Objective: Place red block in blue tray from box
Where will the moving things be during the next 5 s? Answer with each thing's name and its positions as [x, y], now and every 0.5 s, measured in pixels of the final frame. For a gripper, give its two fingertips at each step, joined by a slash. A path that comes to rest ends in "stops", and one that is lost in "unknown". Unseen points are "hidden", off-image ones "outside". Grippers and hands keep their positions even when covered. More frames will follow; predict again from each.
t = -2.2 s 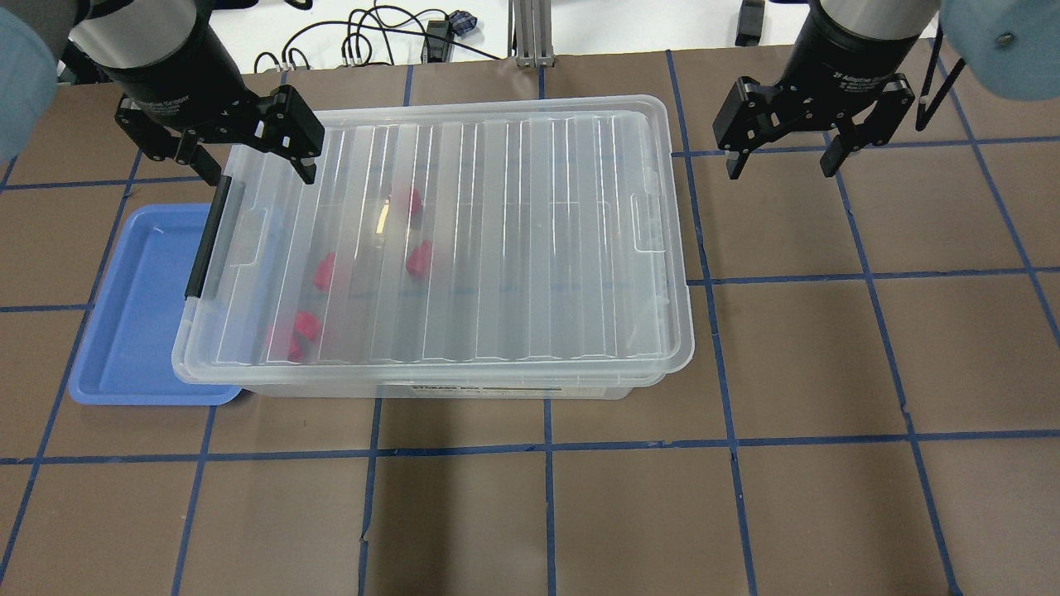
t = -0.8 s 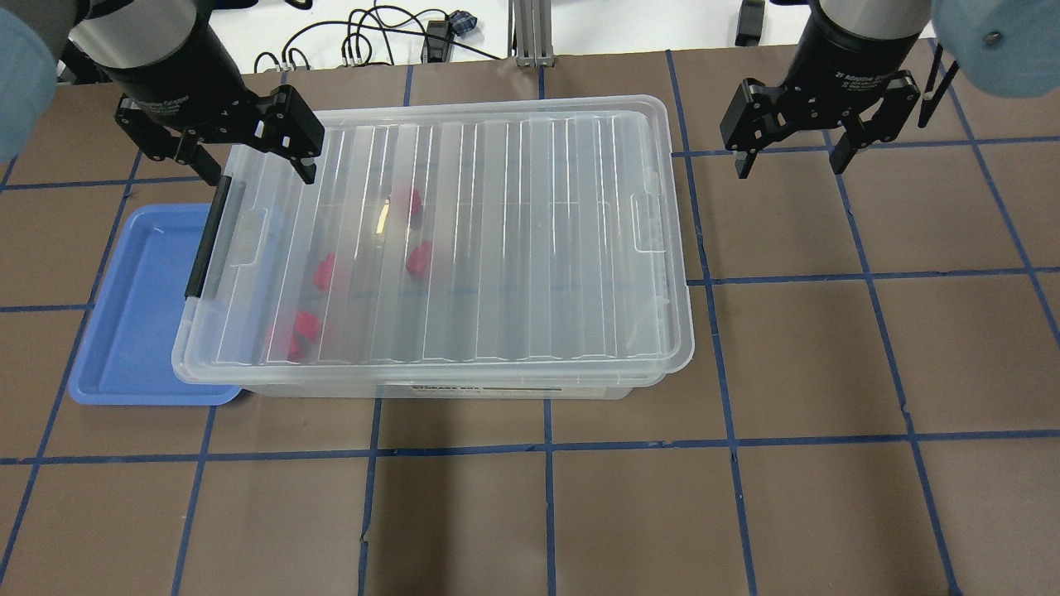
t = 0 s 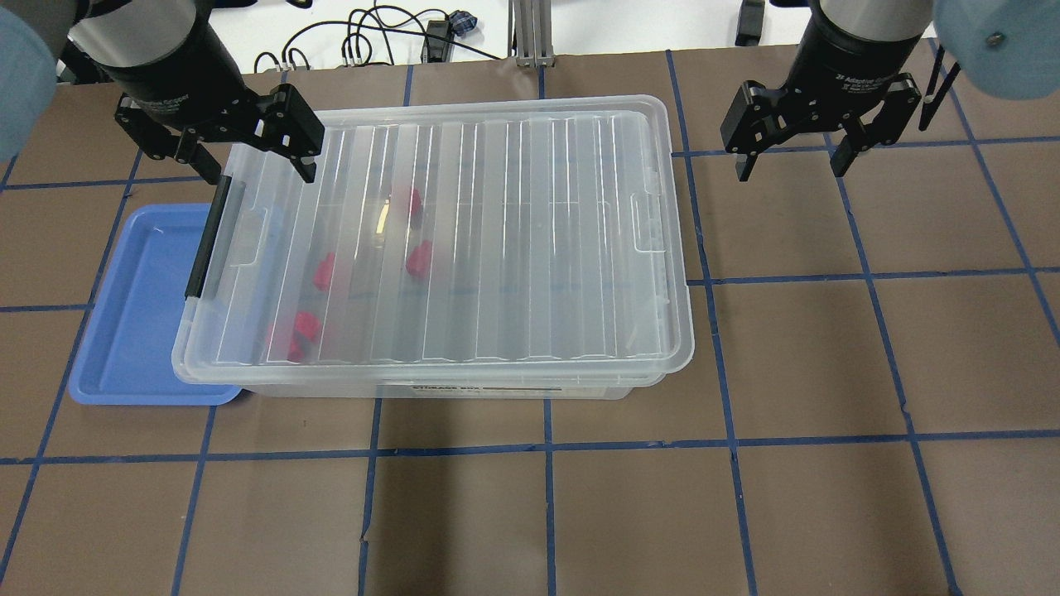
clear plastic box lid: [442, 237] [442, 237] [442, 237] [442, 237] [479, 235] [537, 234] [574, 233] [595, 233] [612, 232] [621, 232] [621, 232]
robot's left gripper: [222, 178]/[309, 175] [222, 178]/[309, 175] [221, 178]/[309, 175] [222, 178]/[309, 175] [222, 179]/[309, 176] [222, 178]/[309, 175] [219, 178]/[307, 175] [230, 187]/[313, 187] [253, 199]/[325, 205] [265, 221]/[329, 228] [280, 234]/[340, 242]
robot's right gripper: [743, 172]/[830, 169] [699, 183]/[778, 186] [655, 199]/[726, 198] [658, 207]/[724, 204] [694, 206]/[761, 197] [756, 193]/[826, 182] [798, 186]/[871, 174] [831, 184]/[904, 171] [838, 169]/[914, 156] [766, 150]/[847, 143] [718, 162]/[805, 159]

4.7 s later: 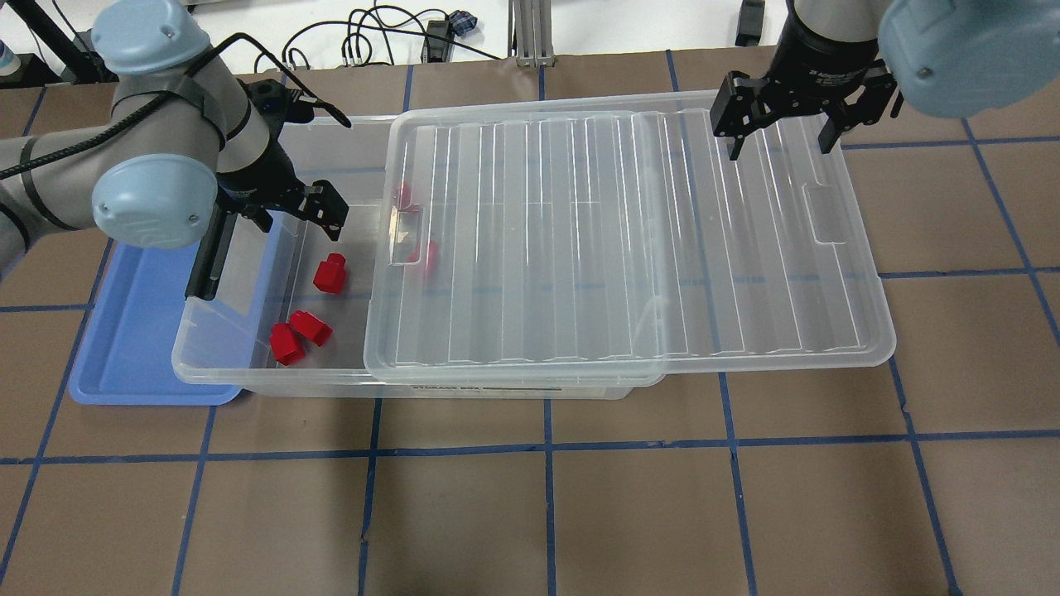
red block: [330, 273] [330, 273] [330, 273] [330, 273] [330, 273] [330, 273] [330, 261] [300, 223] [211, 204] [142, 221] [151, 253]
robot's left gripper: [273, 228]/[335, 234] [283, 239]/[342, 247] [292, 255]/[350, 263] [290, 265]/[346, 271] [295, 272]/[350, 277] [310, 284]/[362, 287] [327, 278]/[347, 280] [301, 238]/[322, 240] [214, 205]/[238, 208] [116, 234]/[137, 237] [143, 272]/[161, 274]
robot's right gripper: [735, 151]/[818, 145] [718, 166]/[805, 163] [719, 166]/[806, 162] [720, 169]/[808, 165] [721, 168]/[808, 163] [721, 166]/[809, 162] [722, 164]/[810, 160] [722, 164]/[810, 160] [723, 164]/[810, 160] [797, 155]/[886, 147] [892, 193]/[975, 182]

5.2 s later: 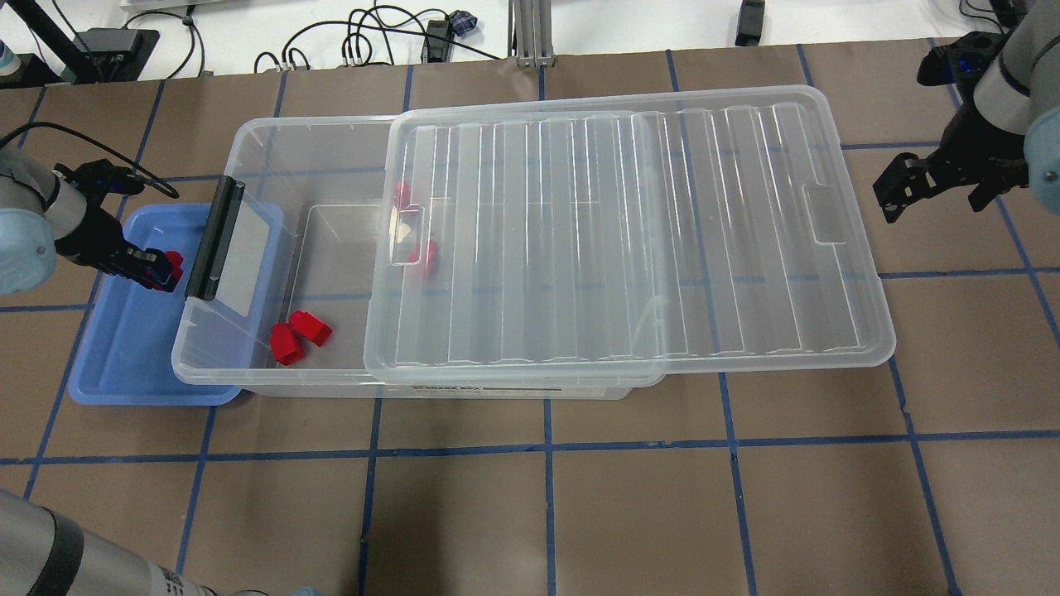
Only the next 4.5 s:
clear plastic box lid: [621, 232] [621, 232] [591, 233] [557, 235] [523, 237] [490, 237] stops
red block: [164, 270] [173, 288] stops
robot's left gripper: [156, 284]/[173, 286] [145, 280]/[174, 284] [97, 231]/[153, 237] [182, 184]/[257, 182] [278, 193]/[360, 191] [249, 179]/[332, 175] [247, 177]/[330, 172] [239, 182]/[324, 177] [237, 182]/[323, 174] [229, 180]/[317, 174]
robot's right gripper: [890, 212]/[970, 203] [880, 235]/[957, 226] [865, 239]/[940, 233] [827, 242]/[900, 236] [774, 248]/[844, 237] [721, 244]/[789, 231] [709, 236]/[778, 220] [737, 185]/[820, 169] [735, 151]/[822, 139] [734, 142]/[820, 131]

